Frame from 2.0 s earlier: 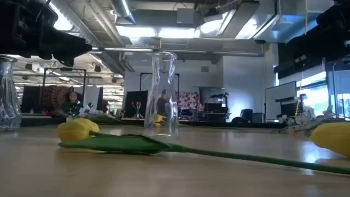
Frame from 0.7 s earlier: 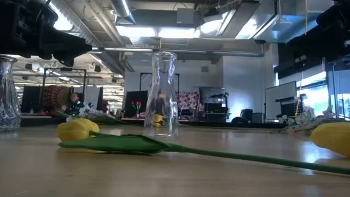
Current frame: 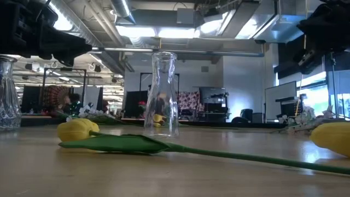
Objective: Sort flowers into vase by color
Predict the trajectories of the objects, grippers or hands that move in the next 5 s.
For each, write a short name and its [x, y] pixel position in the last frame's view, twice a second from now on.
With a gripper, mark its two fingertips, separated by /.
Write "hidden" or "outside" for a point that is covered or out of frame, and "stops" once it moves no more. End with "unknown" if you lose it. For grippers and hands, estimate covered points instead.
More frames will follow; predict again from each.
yellow tulip: [334, 139] [334, 139] [333, 139] [333, 139] [332, 139] [331, 138] hidden [168, 26] [163, 31] [169, 36] [164, 53]
robot's left gripper: [92, 49]/[87, 44] [92, 49]/[87, 44] [92, 49]/[87, 44] [92, 49]/[87, 44] [92, 49]/[87, 44] [92, 49]/[87, 44] [92, 49]/[87, 44] [92, 49]/[87, 44] [92, 49]/[87, 44] [92, 49]/[87, 44] [92, 29]/[86, 17]
robot's right gripper: [298, 22]/[296, 25] [288, 36]/[286, 39] [348, 2]/[338, 25] outside outside outside outside outside outside outside outside/[199, 2]

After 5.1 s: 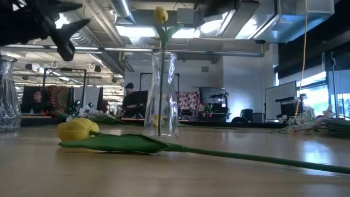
yellow tulip: [176, 123] [176, 123] [176, 123] hidden hidden hidden hidden hidden hidden hidden [166, 30]
robot's left gripper: [91, 21]/[85, 8] [90, 11]/outside [94, 29]/[92, 18] [112, 24]/[112, 15] outside outside outside outside outside outside outside
robot's right gripper: [199, 3]/[206, 17] [202, 96]/[209, 97] [223, 131]/[225, 131] [222, 126]/[222, 126] [207, 47]/[207, 47] outside outside outside outside outside outside

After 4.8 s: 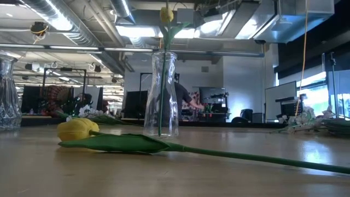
yellow tulip: [168, 22] [163, 42] [177, 48] stops
robot's left gripper: outside [176, 1]/outside [160, 31]/[166, 23] outside outside outside outside outside outside outside outside
robot's right gripper: outside outside outside outside [124, 104]/[147, 110] [132, 143]/[134, 143] outside outside outside outside outside

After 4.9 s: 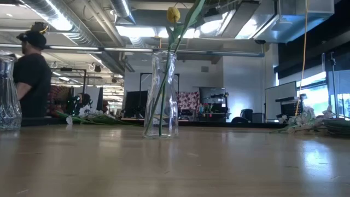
yellow tulip: hidden hidden [158, 39] [151, 39] stops
robot's left gripper: outside outside outside outside [98, 16]/[101, 12] [89, 61]/[91, 60] [84, 95]/[86, 95] [90, 110]/[99, 107] [91, 120]/[99, 117] [91, 121]/[91, 121] [111, 76]/[111, 76]
robot's right gripper: outside outside outside outside outside outside outside outside/[217, 3] [225, 4]/[225, 14] [223, 7]/[223, 17] [221, 7]/[221, 17]

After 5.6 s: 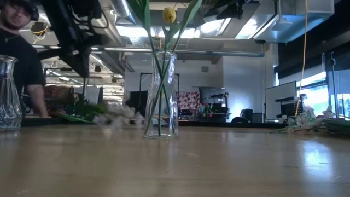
white flower sprig: [111, 113] [115, 116] [120, 119] [130, 107] [80, 50] [103, 107] [109, 116] [115, 121] [100, 97] [53, 42] [26, 24]
robot's left gripper: [84, 78]/[87, 77] [93, 104]/[97, 103] [90, 127]/[89, 128] [112, 80]/[112, 80] [89, 12]/[89, 12] [105, 77]/[105, 77] [93, 121]/[102, 118] [111, 129]/[118, 127] [127, 81]/[127, 81] [90, 12]/[90, 12] outside
robot's right gripper: [214, 8]/[217, 19] [216, 9]/[220, 22] [213, 4]/[216, 18] [213, 4]/[216, 18] [211, 6]/[216, 20] outside/[213, 15] outside/[213, 13] [209, 4]/[211, 16] outside/[218, 5] outside outside

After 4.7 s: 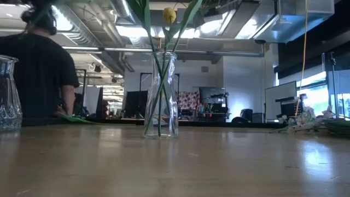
white flower sprig: [34, 20] [21, 27] hidden hidden hidden hidden hidden hidden hidden hidden [10, 24]

